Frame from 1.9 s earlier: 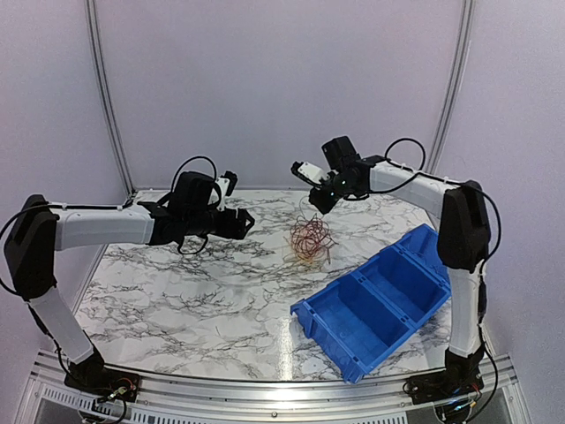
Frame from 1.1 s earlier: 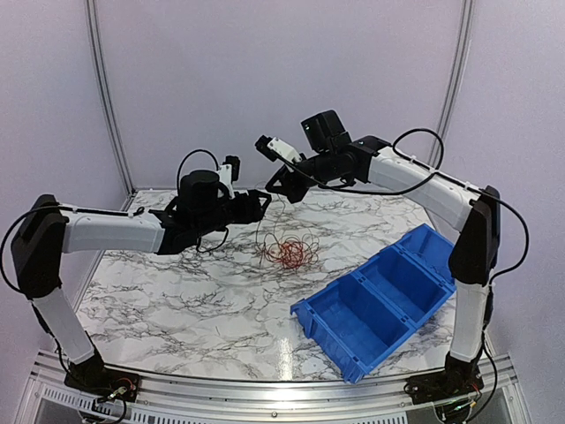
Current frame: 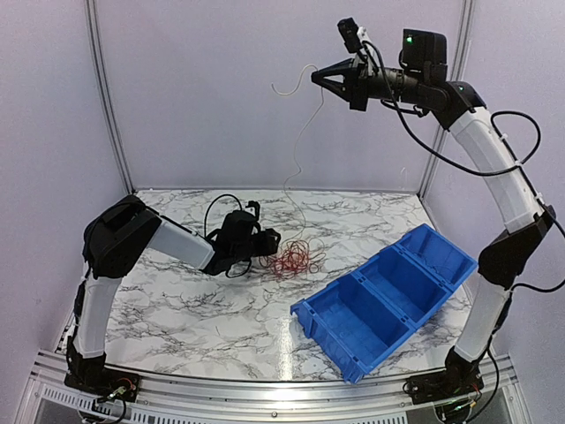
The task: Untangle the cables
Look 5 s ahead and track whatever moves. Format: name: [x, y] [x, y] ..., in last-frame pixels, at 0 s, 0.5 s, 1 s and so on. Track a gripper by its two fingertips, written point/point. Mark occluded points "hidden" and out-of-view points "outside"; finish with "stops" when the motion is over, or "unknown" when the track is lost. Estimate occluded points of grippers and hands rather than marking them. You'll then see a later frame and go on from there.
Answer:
pale yellow cable: [294, 177] [298, 181] [299, 185] [297, 191] [295, 191] [295, 188] [292, 190] [281, 189] [242, 160] [197, 105] [158, 115]
robot's left gripper: [262, 239]/[279, 237] [247, 228]/[267, 230] [265, 195]/[288, 211] [246, 231]/[269, 246] [231, 195]/[236, 172] [251, 179]/[271, 182] [289, 183]/[299, 187] [280, 166]/[280, 166] [235, 133]/[235, 133] outside [175, 38]/[175, 38]
robot's right gripper: [314, 78]/[314, 78] [323, 82]/[323, 82] [316, 95]/[316, 95] [313, 99]/[313, 99] [308, 108]/[309, 108] [305, 118]/[305, 118] [301, 119]/[301, 119] [297, 172]/[306, 159] [281, 250]/[289, 235] [281, 254]/[286, 245] [278, 235]/[285, 222]

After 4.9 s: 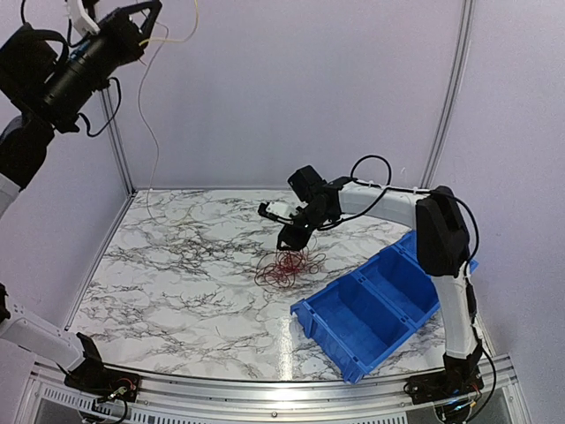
pale yellow cable: [154, 102] [171, 175] [174, 216] [171, 222] [169, 220] [202, 202] [275, 171] [361, 149] [419, 151] [474, 137] [453, 163]
robot's left gripper: [160, 4]/[160, 4] [187, 145]/[187, 145] [147, 187]/[147, 187] [145, 191]/[145, 191] [142, 190]/[142, 190] [142, 204]/[147, 202] [161, 220]/[183, 216] [190, 213]/[212, 210] [206, 210]/[229, 209] [222, 219]/[244, 220] [225, 222]/[247, 225]
robot's right gripper: [280, 248]/[286, 236] [274, 219]/[277, 204] [249, 283]/[250, 263] [230, 267]/[234, 244] [218, 265]/[221, 248] [216, 213]/[216, 213] [296, 72]/[296, 72] [412, 31]/[412, 31] [479, 13]/[480, 13] [513, 6]/[514, 6] [472, 29]/[473, 29]

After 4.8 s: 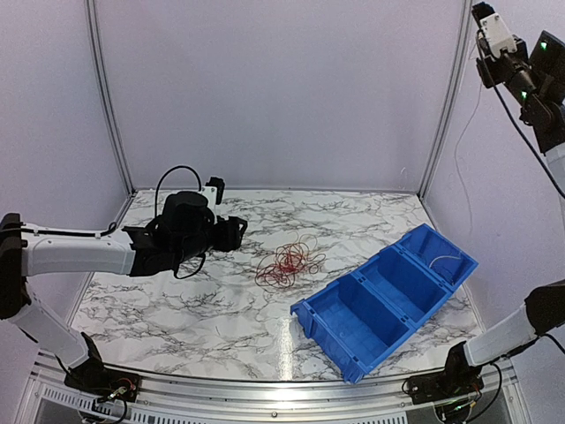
pale yellow cable: [462, 166] [442, 160] [419, 153] [410, 158] [404, 176] [389, 212] [385, 258] [389, 271] [385, 281] [380, 284] [381, 285]
robot's left gripper: [224, 222]/[246, 224] [224, 221]/[246, 222] [218, 228]/[240, 228] [214, 229]/[236, 229] [215, 230]/[236, 230] [215, 236]/[237, 237] [213, 244]/[234, 243] [211, 248]/[233, 248] [216, 250]/[238, 252] stops
robot's right gripper: [480, 41]/[481, 41] outside outside [442, 48]/[442, 47] [477, 11]/[477, 10] [404, 121]/[404, 121] [391, 218]/[391, 218] [401, 244]/[401, 243] [389, 272]/[392, 264] [390, 252]/[394, 234] [360, 285]/[358, 261]

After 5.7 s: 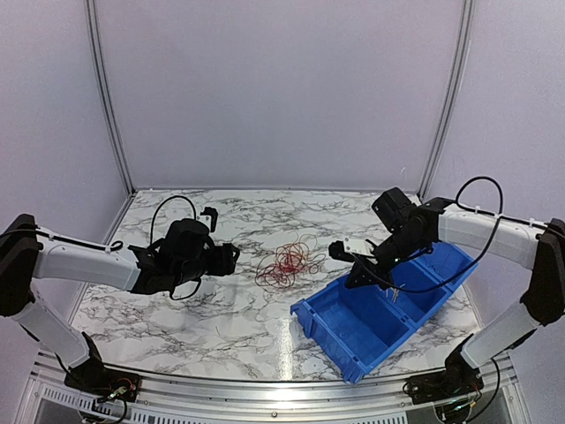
red cable bundle: [287, 265] [287, 265] [287, 265] [287, 265] [287, 265] [287, 265] [283, 266] [281, 273] [271, 280] [257, 275] [253, 273]
white cable: [293, 254] [293, 254] [293, 254] [293, 254] [293, 254] [292, 253] [284, 241] [278, 222] [297, 192] [304, 209] [305, 225]
robot's left gripper: [217, 251]/[239, 252] [217, 252]/[239, 253] [219, 259]/[241, 260] [224, 252]/[246, 254] [238, 247]/[259, 247] [232, 251]/[252, 251] [256, 240]/[277, 241] [276, 245]/[291, 247] [267, 264]/[278, 266] [232, 239]/[241, 239] [242, 229]/[261, 236]
robot's right gripper: [347, 286]/[346, 286] [366, 252]/[366, 252] [380, 286]/[381, 276] [364, 238]/[367, 225] [305, 231]/[311, 219] [291, 236]/[292, 235] [277, 198]/[277, 198] [263, 150]/[263, 150] [334, 62]/[334, 62] [350, 117]/[350, 117] [341, 163]/[341, 163]

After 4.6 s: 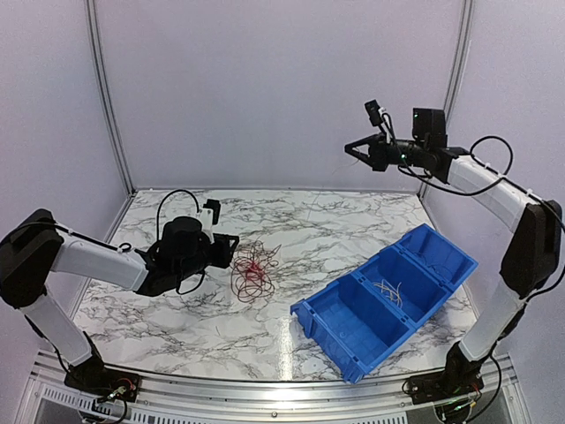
red cable bundle: [253, 273] [253, 273] [253, 273] [253, 273] [253, 273] [254, 271] [252, 268] [245, 267] [239, 267] stops
white cable: [305, 218] [305, 227] [303, 224] [302, 218] [299, 211] [290, 205] [272, 202] [271, 222] [269, 241] stops
robot's left gripper: [228, 238]/[238, 239] [254, 221]/[272, 230] [260, 236]/[274, 248] [261, 230]/[273, 241] [254, 221]/[269, 236] [269, 228]/[270, 229] [255, 122]/[255, 122] [244, 154]/[244, 154] [248, 207]/[248, 207] [248, 206]/[248, 206] [239, 206]/[249, 215]
robot's right gripper: [346, 149]/[346, 149] [335, 165]/[335, 165] [326, 156]/[326, 156] [332, 139]/[332, 139] [334, 130]/[334, 130] [335, 134]/[335, 134] [329, 170]/[335, 165] [327, 177]/[337, 166] [301, 207]/[306, 188] [271, 217]/[275, 194] [259, 199]/[259, 198]

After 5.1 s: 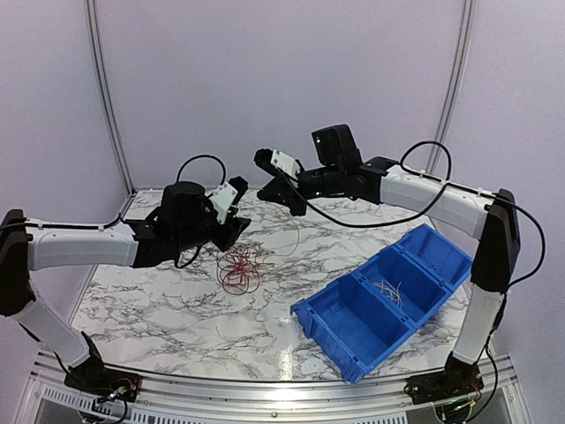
white cable: [272, 242] [267, 200] [283, 176] [330, 186] [366, 229] [387, 263] [392, 284] [391, 292] stops
robot's left gripper: [237, 212]/[249, 222] [237, 251]/[249, 258] [240, 257]/[252, 264] [226, 210]/[245, 217] [207, 180]/[233, 186] [210, 196]/[236, 199] [208, 204]/[234, 207] [208, 217]/[232, 220] [216, 254]/[236, 256] [212, 257]/[232, 257] [213, 254]/[231, 252]
robot's right gripper: [259, 196]/[259, 196] [259, 170]/[259, 170] [276, 114]/[276, 113] [328, 148]/[328, 148] [365, 194]/[365, 193] [392, 235]/[392, 235] [396, 266]/[398, 260] [393, 261]/[398, 249] [345, 236]/[348, 226] [279, 244]/[284, 232] [264, 246]/[266, 243]

